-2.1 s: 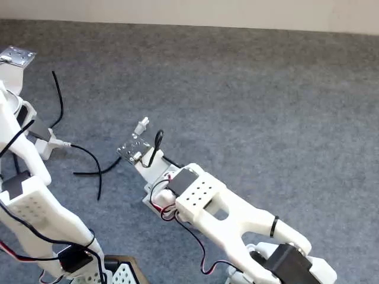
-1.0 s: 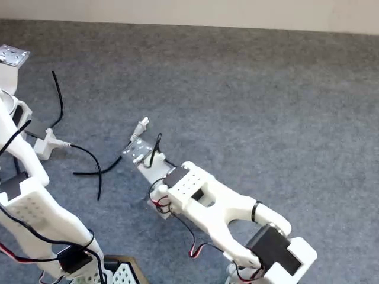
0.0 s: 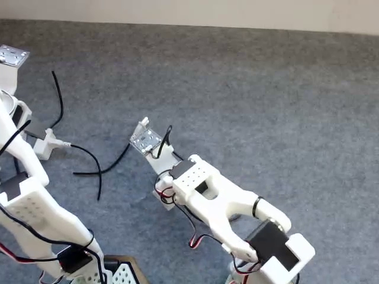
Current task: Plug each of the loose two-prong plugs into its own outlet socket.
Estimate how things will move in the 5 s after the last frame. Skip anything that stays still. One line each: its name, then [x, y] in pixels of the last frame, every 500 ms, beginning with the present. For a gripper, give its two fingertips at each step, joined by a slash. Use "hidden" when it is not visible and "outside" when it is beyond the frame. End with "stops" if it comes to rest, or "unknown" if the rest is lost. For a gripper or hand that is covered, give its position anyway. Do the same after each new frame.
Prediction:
white outlet socket with black cord: hidden hidden hidden [144, 200] [142, 173] [140, 173] [139, 188] stops
left gripper: [41, 140]/[46, 137] [41, 140]/[46, 137] [41, 140]/[46, 137] [41, 140]/[46, 137] [41, 140]/[46, 137] [40, 139]/[45, 136] [41, 138]/[46, 135] [71, 131]/[75, 127] [101, 147]/[105, 143] [124, 181]/[129, 177] [133, 183]/[139, 178]
right gripper: [169, 203]/[178, 189] [170, 202]/[178, 189] [160, 217]/[165, 201] [154, 208]/[157, 192] [154, 181]/[159, 166] [151, 182]/[158, 167] [148, 199]/[155, 183] [215, 161]/[222, 154] [256, 155]/[262, 153] [253, 181]/[260, 179] [250, 182]/[257, 180]

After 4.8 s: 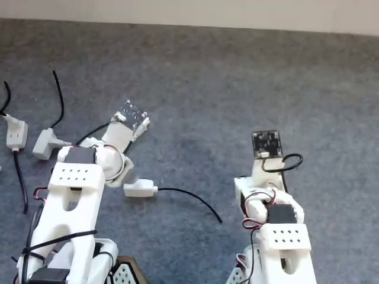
white outlet socket with black cord: [139, 188] [140, 187] [139, 195] [135, 216] stops
left gripper: [132, 185]/[138, 179] [134, 182]/[140, 175] [132, 192]/[139, 186] [126, 207]/[131, 203] [116, 171]/[122, 168] [126, 144]/[132, 140] [134, 132]/[142, 132] [136, 130]/[145, 135] [138, 133]/[145, 139] [163, 143]/[168, 148] [209, 166]/[214, 173]
right gripper: [250, 182]/[257, 180] [249, 182]/[256, 180] [249, 182]/[256, 180] [249, 182]/[256, 180] [248, 183]/[255, 181] [246, 184]/[254, 182] [246, 185]/[253, 183] [246, 185]/[253, 183] [246, 185]/[253, 183] [263, 181]/[270, 180] [294, 173]/[301, 173]

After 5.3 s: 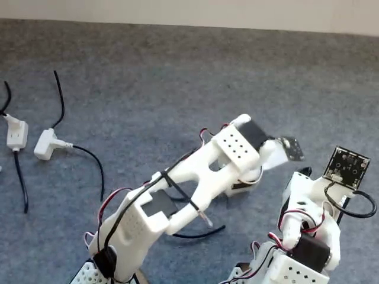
left gripper: [223, 186]/[228, 196] [144, 136]/[148, 134] [59, 148]/[64, 144] [35, 166]/[40, 160] [33, 169]/[39, 162] [33, 169]/[39, 162] [33, 169]/[39, 162] [34, 170]/[39, 162] [36, 172]/[41, 165] stops
right gripper: [304, 169]/[311, 169] [272, 169]/[279, 167] [223, 181]/[229, 173] [215, 195]/[218, 181] [218, 195]/[219, 184] [218, 190]/[219, 182] [219, 194]/[219, 184] [215, 193]/[215, 186] [201, 190]/[202, 182] [192, 188]/[193, 181] [192, 189]/[193, 182]

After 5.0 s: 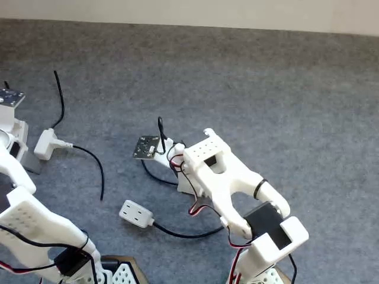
white two-prong plug with black cord: hidden hidden hidden hidden hidden [152, 162] [163, 169] hidden hidden hidden [176, 165]
left gripper: [38, 174]/[41, 168] [38, 174]/[41, 168] [34, 162]/[39, 156] [73, 174]/[77, 168] [112, 186]/[116, 180] [151, 198]/[155, 192] [157, 192]/[160, 187] [158, 178]/[160, 175] [158, 178]/[161, 175] stops
right gripper: [192, 189]/[193, 182] [191, 190]/[192, 183] [169, 156]/[173, 150] [162, 158]/[167, 152] [155, 159]/[161, 153] [147, 161]/[155, 154] [154, 168]/[163, 161] [178, 189]/[185, 184] [176, 183]/[183, 177] [175, 176]/[182, 170] [174, 170]/[181, 163]

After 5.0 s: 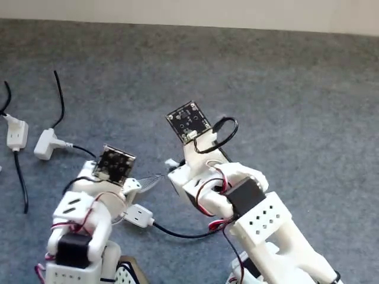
left gripper: [160, 178]/[163, 175] [91, 131]/[95, 126] [18, 141]/[20, 136] [17, 144]/[19, 139] stops
right gripper: [174, 170]/[181, 163] [166, 186]/[173, 180] [137, 207]/[140, 200] [131, 209]/[134, 202] [143, 193]/[150, 189] [138, 205]/[146, 205] [139, 210]/[147, 210] [139, 209]/[146, 209] [138, 210]/[146, 210] stops

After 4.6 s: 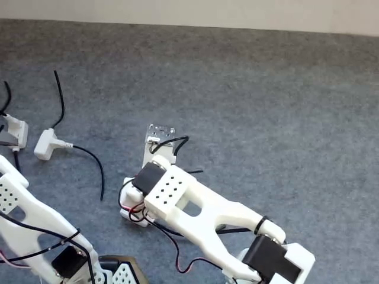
left gripper: [17, 145]/[18, 140] [17, 145]/[18, 140] [17, 145]/[18, 140] [22, 140]/[24, 136] [27, 136]/[29, 131] [33, 131]/[35, 127] [72, 161]/[73, 165] [110, 191]/[112, 204] [138, 206]/[139, 225] [123, 182]/[124, 201] [49, 130]/[61, 137]
right gripper: [138, 211]/[146, 211] [136, 212]/[144, 212] [134, 212]/[143, 213] [133, 200]/[144, 198] [133, 188]/[145, 184] [133, 176]/[146, 169] [174, 181]/[185, 176] [215, 186]/[225, 182] [239, 189]/[249, 186] stops

